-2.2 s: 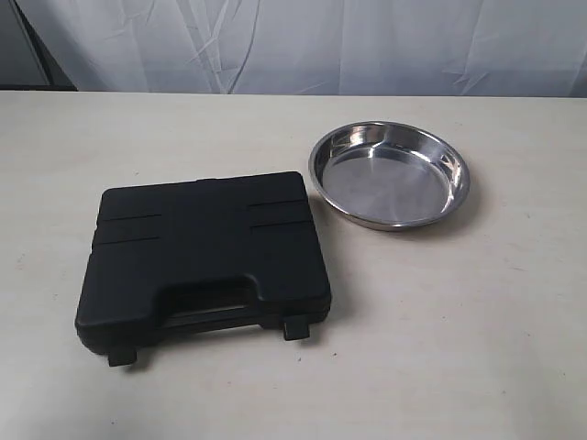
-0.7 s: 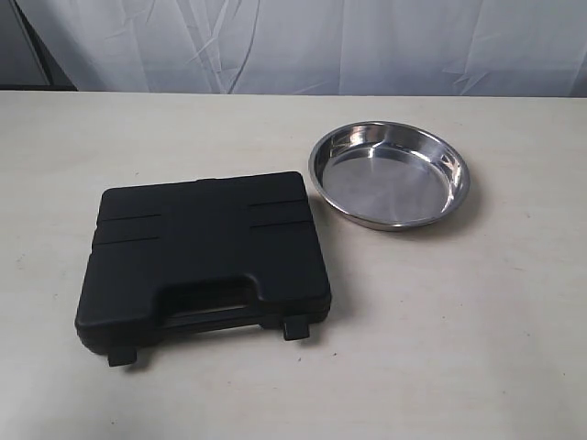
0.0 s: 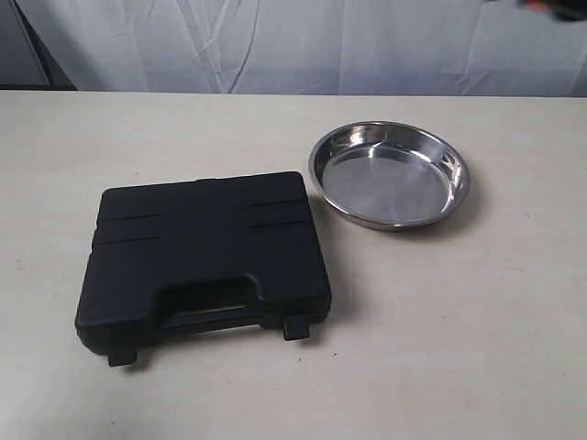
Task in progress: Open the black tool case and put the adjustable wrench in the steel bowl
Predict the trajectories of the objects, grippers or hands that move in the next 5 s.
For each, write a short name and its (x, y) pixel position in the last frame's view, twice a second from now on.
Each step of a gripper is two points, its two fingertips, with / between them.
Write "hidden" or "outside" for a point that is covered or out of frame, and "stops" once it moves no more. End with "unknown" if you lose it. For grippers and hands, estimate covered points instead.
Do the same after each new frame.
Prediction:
black tool case: (204, 260) (204, 260) (204, 260) (205, 261) (209, 264) (213, 268) (218, 281) (220, 282) (219, 280) (211, 295) (194, 310)
robot's right gripper: outside (214, 302)/(214, 302) (187, 338)/(199, 299) (196, 345)/(204, 316) (202, 348)/(206, 328) (190, 342)/(196, 324) (194, 380)/(200, 362) (196, 380)/(203, 363) (190, 356)/(196, 338) (187, 389)/(193, 371) (182, 427)/(182, 407)

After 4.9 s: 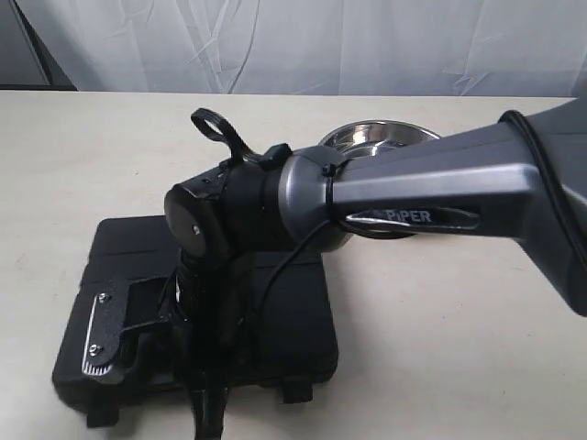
black tool case: (197, 307) (182, 321) (166, 335) (162, 332) (168, 316) (168, 297) (164, 285) (169, 292) stops
black-handled adjustable wrench: hidden hidden hidden hidden hidden (192, 333) (183, 342) stops
robot's right gripper: (198, 402)/(198, 383) outside/(164, 430) outside/(163, 424) (159, 421)/(158, 399) (150, 297)/(147, 275) (111, 205)/(109, 188) (95, 61)/(95, 61) (111, 183)/(111, 183) (184, 374)/(184, 374) (174, 238)/(174, 238) (156, 317)/(162, 285)

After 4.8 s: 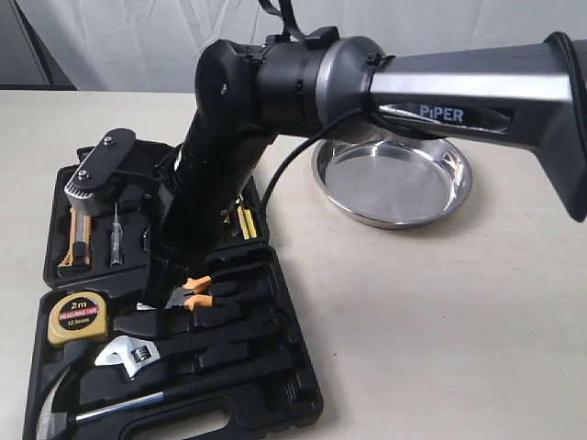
black tool case: (170, 292) (170, 292) (170, 292) (170, 292) (169, 292) (163, 291) (158, 291) stops
black-handled adjustable wrench: (183, 342) (183, 342) (183, 342) (183, 342) (182, 337) (173, 313) (165, 290) (340, 102) (375, 152) (382, 172) (382, 180)
robot's right gripper: (154, 283)/(155, 282) (167, 336)/(170, 301) (182, 358)/(179, 326) (181, 373)/(179, 343) (173, 366)/(173, 344) (146, 346)/(148, 322) (150, 316)/(154, 293) (317, 102)/(332, 94) (366, 146)/(380, 141) (366, 168)/(380, 165) (369, 170)/(385, 166)

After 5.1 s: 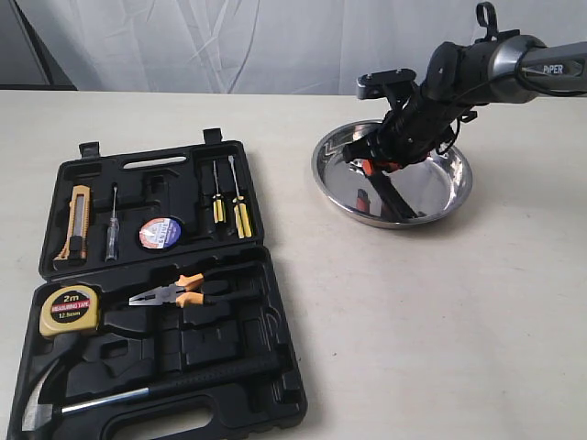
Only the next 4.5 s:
robot's right gripper: (366, 171)/(388, 166) (378, 157)/(380, 157) (407, 87)/(407, 87) (502, 131)/(502, 131) (581, 128)/(581, 128) outside outside stops

